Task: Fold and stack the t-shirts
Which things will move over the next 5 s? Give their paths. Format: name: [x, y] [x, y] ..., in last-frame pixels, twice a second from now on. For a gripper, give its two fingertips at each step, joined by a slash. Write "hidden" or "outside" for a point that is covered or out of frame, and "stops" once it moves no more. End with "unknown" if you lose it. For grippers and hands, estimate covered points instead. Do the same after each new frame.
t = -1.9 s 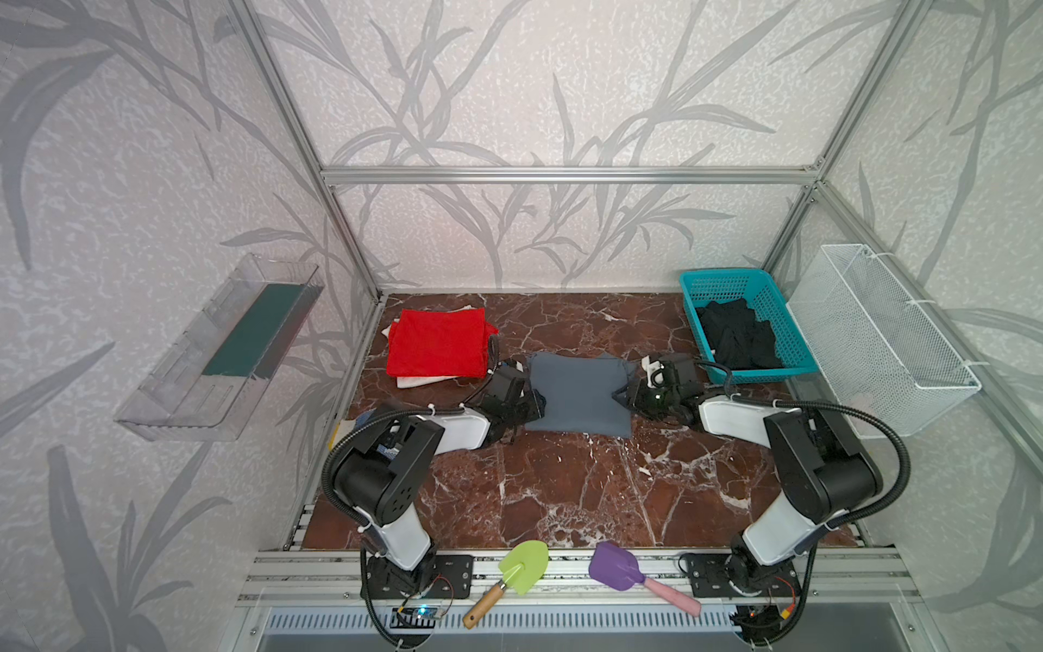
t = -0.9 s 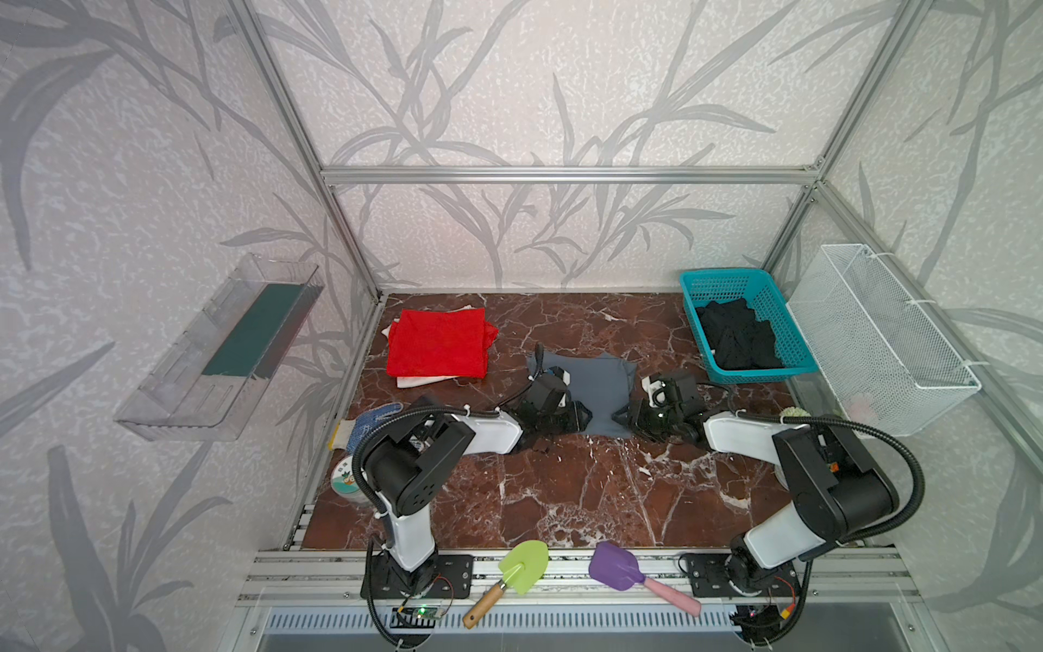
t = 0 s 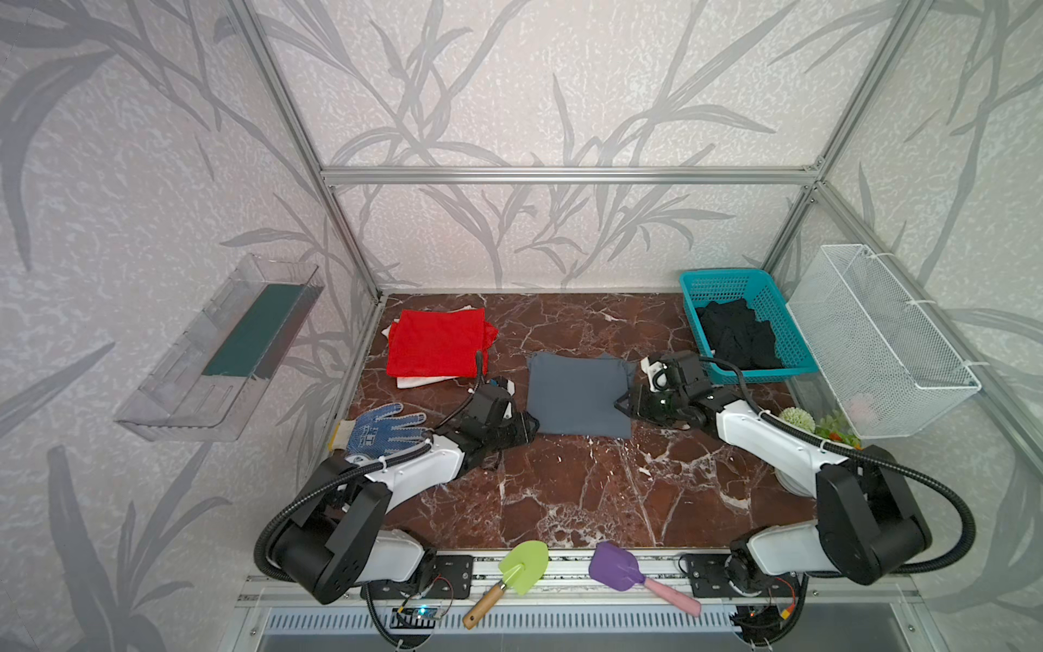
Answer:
gray t-shirt: [580, 394] [579, 394] [579, 395] [582, 399] [582, 399] [582, 399] [581, 399] [572, 392] [527, 372] [495, 362] [483, 350]
robot's left gripper: [524, 427]/[539, 424] [535, 382]/[548, 379] [519, 378]/[540, 372] [524, 394]/[543, 388] [527, 399]/[545, 390] [529, 400]/[546, 391] [544, 396]/[554, 389] [539, 377]/[540, 376] [502, 344]/[502, 344] [474, 332]/[475, 332] [462, 318]/[463, 318]
robot's right gripper: [614, 405]/[628, 410] [570, 419]/[582, 424] [572, 421]/[584, 426] [585, 416]/[601, 421] [604, 395]/[621, 400] [608, 398]/[624, 402] [608, 397]/[623, 402] [603, 390]/[631, 394] [568, 414]/[597, 400] [571, 417]/[601, 405] [568, 419]/[598, 409]

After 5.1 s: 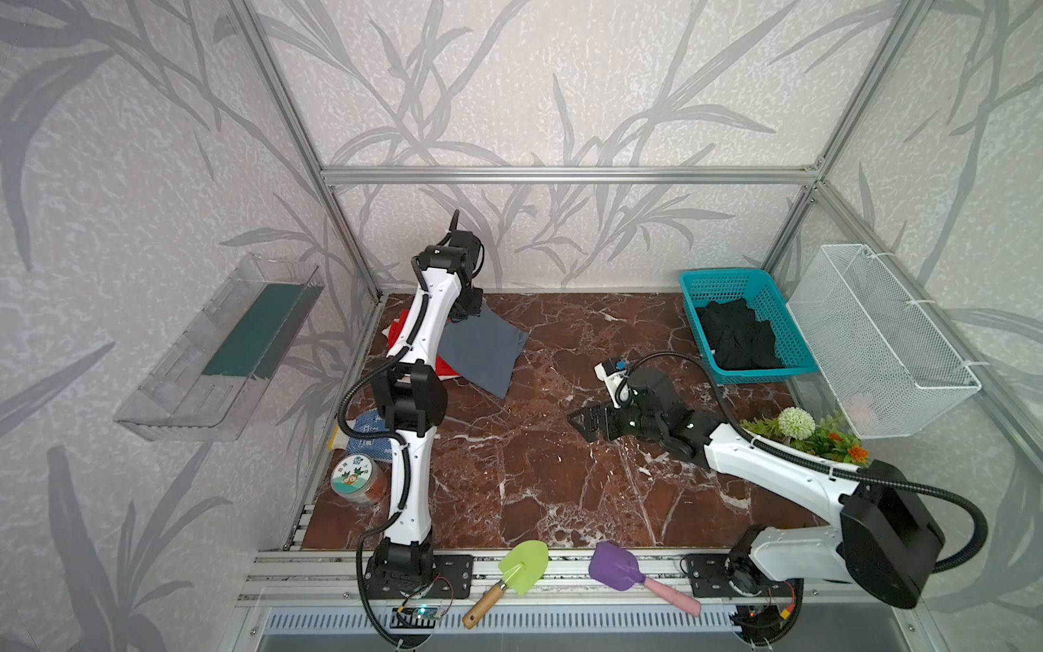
gray t-shirt: [481, 347] [473, 335] [466, 319] [457, 324] [451, 330] [445, 336] stops
robot's left gripper: [459, 315]/[460, 315] [459, 304]/[460, 304] [460, 288]/[461, 288] [435, 296]/[436, 296] [421, 307]/[421, 307] [381, 307]/[399, 305] [401, 323]/[417, 319] [407, 323]/[421, 318] [418, 306]/[433, 301] [471, 314]/[483, 312] [482, 315]/[493, 312]
robot's right gripper: [568, 419]/[598, 408] [567, 420]/[596, 411] [564, 420]/[593, 411] [561, 420]/[590, 412] [550, 416]/[579, 409] [546, 418]/[574, 412] [548, 419]/[576, 413] [549, 417]/[578, 414] [549, 419]/[577, 417] [559, 410]/[587, 409] [568, 412]/[596, 411]

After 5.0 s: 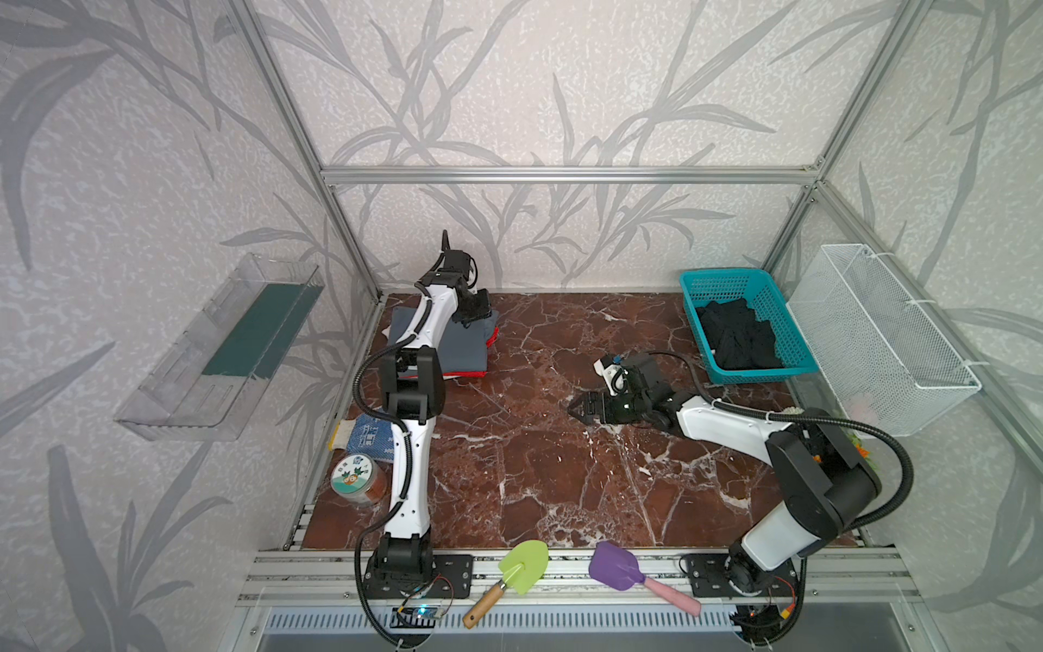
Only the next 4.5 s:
robot's left gripper: [482, 315]/[493, 312] [470, 366]/[483, 362] [458, 374]/[472, 370] [431, 353]/[443, 348] [430, 361]/[444, 356] [408, 404]/[445, 385] [373, 440]/[415, 420] [395, 397]/[434, 385] [404, 387]/[444, 378] unknown
robot's right gripper: [568, 412]/[596, 411] [577, 415]/[604, 413] [581, 417]/[609, 415] [578, 416]/[605, 414] [576, 418]/[604, 417] [583, 417]/[611, 415] [670, 394]/[710, 394] [676, 403]/[716, 401] [666, 376]/[705, 372] unknown

